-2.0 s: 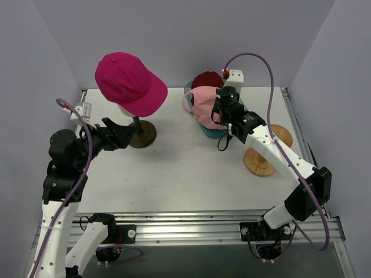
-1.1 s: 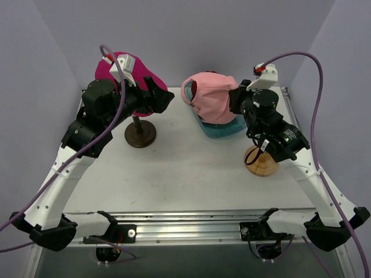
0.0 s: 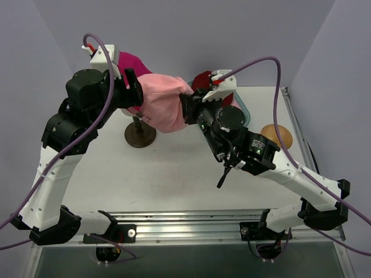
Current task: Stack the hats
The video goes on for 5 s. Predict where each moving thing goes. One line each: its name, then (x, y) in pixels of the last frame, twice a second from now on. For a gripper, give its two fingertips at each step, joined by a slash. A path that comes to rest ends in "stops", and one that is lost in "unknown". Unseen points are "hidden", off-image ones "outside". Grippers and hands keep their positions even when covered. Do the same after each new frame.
light pink baseball cap: (164, 102) (149, 89) (137, 80) (130, 75) (130, 67) (130, 65) (130, 64) (130, 64) (131, 64) (131, 63) (130, 61)
magenta baseball cap: (130, 84) (130, 84) (130, 84) (129, 83) (132, 73) (133, 71) stops
mannequin head on dark stand: (133, 104) (133, 104) (133, 104) (133, 103) (135, 96) stops
robot's left gripper: (124, 87)/(143, 87) (120, 71)/(120, 71) (100, 55)/(100, 55) (97, 49)/(97, 49) (95, 57)/(95, 57) (96, 56)/(96, 56) (96, 56)/(96, 56) (95, 55)/(95, 55) (97, 58)/(97, 58) (98, 57)/(98, 57) (93, 51)/(93, 51)
robot's right gripper: (181, 94)/(184, 94) (166, 82)/(169, 82) (139, 75)/(142, 74) (134, 65)/(137, 65) (137, 79)/(152, 74) (193, 42)/(207, 43) (178, 54)/(186, 55) (167, 56)/(173, 56) (165, 59)/(171, 59) (165, 53)/(166, 53) (163, 50)/(164, 51)

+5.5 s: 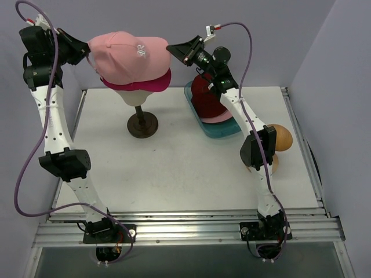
light pink baseball cap: (129, 58) (132, 61) (134, 63) (134, 64) (135, 64) (136, 64) (136, 64) (135, 65) (133, 65) stops
robot's left gripper: (92, 47)/(92, 47) (102, 61)/(103, 61) (104, 65)/(106, 63) (102, 66)/(105, 64) (93, 67)/(98, 63) (91, 68)/(97, 62) (102, 73)/(103, 72) (103, 72)/(103, 72) (101, 65)/(101, 65) (91, 69)/(101, 62) (72, 69)/(88, 57)
robot's right gripper: (168, 48)/(168, 49) (171, 58)/(172, 59) (173, 61)/(174, 63) (173, 61)/(174, 62) (174, 62)/(175, 63) (175, 62)/(176, 63) (174, 62)/(175, 63) (174, 63)/(174, 64) (171, 69)/(172, 70) (176, 69)/(179, 72) (203, 62)/(208, 67)

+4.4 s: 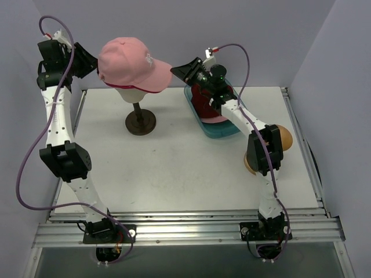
dark red bucket hat: (212, 95) (212, 95) (212, 95) (212, 95) (212, 98) (212, 101) (212, 105) (212, 107) (212, 107) (212, 107) (211, 102)
pink bucket hat: (218, 105) (218, 105) (218, 105) (218, 105) (217, 106) (217, 109) (217, 113) stops
robot's left gripper: (95, 67)/(101, 62) (75, 67)/(90, 56) (114, 89)/(133, 85) (156, 128)/(175, 131) (161, 139)/(180, 146) (150, 137)/(170, 142) stops
robot's right gripper: (172, 69)/(174, 71) (201, 61)/(205, 66) (216, 76)/(227, 80) (205, 87)/(217, 88) (199, 88)/(210, 88) (203, 87)/(205, 87) (213, 86)/(215, 86) (209, 83)/(219, 83) (206, 88)/(215, 87) (211, 88)/(213, 88) (212, 79)/(214, 79)

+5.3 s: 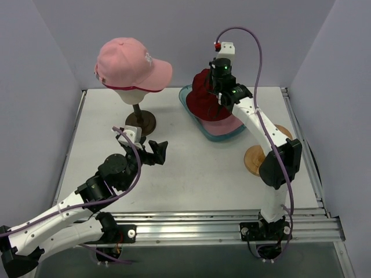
dark red bucket hat: (209, 97) (217, 99) (217, 106) (217, 106) (221, 100) (228, 90) (233, 81) stops
robot's left gripper: (146, 136)/(167, 141) (157, 139)/(177, 145) (173, 146)/(191, 152) (177, 148)/(195, 155) (179, 139)/(197, 144) (189, 129)/(204, 133) (200, 120)/(209, 123) (204, 112)/(210, 114) (206, 104)/(211, 107) (207, 103)/(211, 105) (209, 103)/(211, 104)
robot's right gripper: (217, 73)/(219, 73) (220, 70)/(222, 70) (225, 88)/(229, 89) (221, 93)/(232, 93) (223, 82)/(225, 82) (234, 69)/(236, 69) (243, 58)/(244, 59) (243, 54)/(244, 55) stops

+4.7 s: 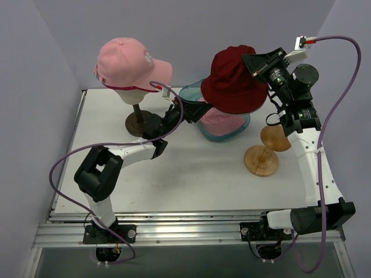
dark red bucket hat: (235, 81) (236, 81) (236, 81) (231, 86) (229, 90) (228, 89) (240, 81) (240, 82) (241, 84) (242, 86) (245, 89)
grey bucket hat: (235, 86) (236, 86) (235, 87) (231, 92) (228, 96) (227, 96) (225, 103) (221, 107) (217, 111) (216, 114) (215, 117)
robot's left gripper: (208, 102)/(211, 104) (209, 103)/(211, 104) (211, 103)/(212, 104) (211, 103)/(212, 103) (210, 102)/(210, 102) (207, 102)/(207, 102) (210, 103)/(210, 103) (208, 113)/(209, 113) (203, 122)/(207, 121) (198, 122)/(206, 120) (193, 128)/(204, 125)
robot's right gripper: (243, 55)/(244, 56) (243, 55)/(244, 56) (242, 57)/(243, 57) (239, 64)/(240, 65) (238, 71)/(238, 72) (243, 67)/(244, 68) (246, 57)/(247, 58) (248, 59)/(249, 60) (249, 62)/(250, 63) (251, 63)/(253, 64) (255, 63)/(256, 64)

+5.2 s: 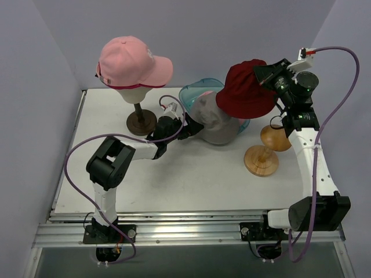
dark red bucket hat: (246, 90) (253, 100) (273, 125) (268, 146) (270, 152) stops
robot's left gripper: (191, 130)/(203, 126) (190, 129)/(202, 125) (193, 126)/(205, 122) (196, 127)/(208, 124) (199, 127)/(211, 124) (199, 127)/(211, 124) (199, 127)/(211, 124) (198, 125)/(211, 123) (197, 127)/(209, 125) stops
robot's right gripper: (255, 66)/(256, 67) (262, 76)/(264, 77) (282, 100)/(284, 101) (283, 128)/(284, 130) (281, 134)/(288, 140) (276, 127)/(286, 133) (271, 125)/(280, 130) (250, 97)/(260, 100) (221, 107)/(229, 107) (214, 113)/(222, 112) (218, 114)/(219, 113)

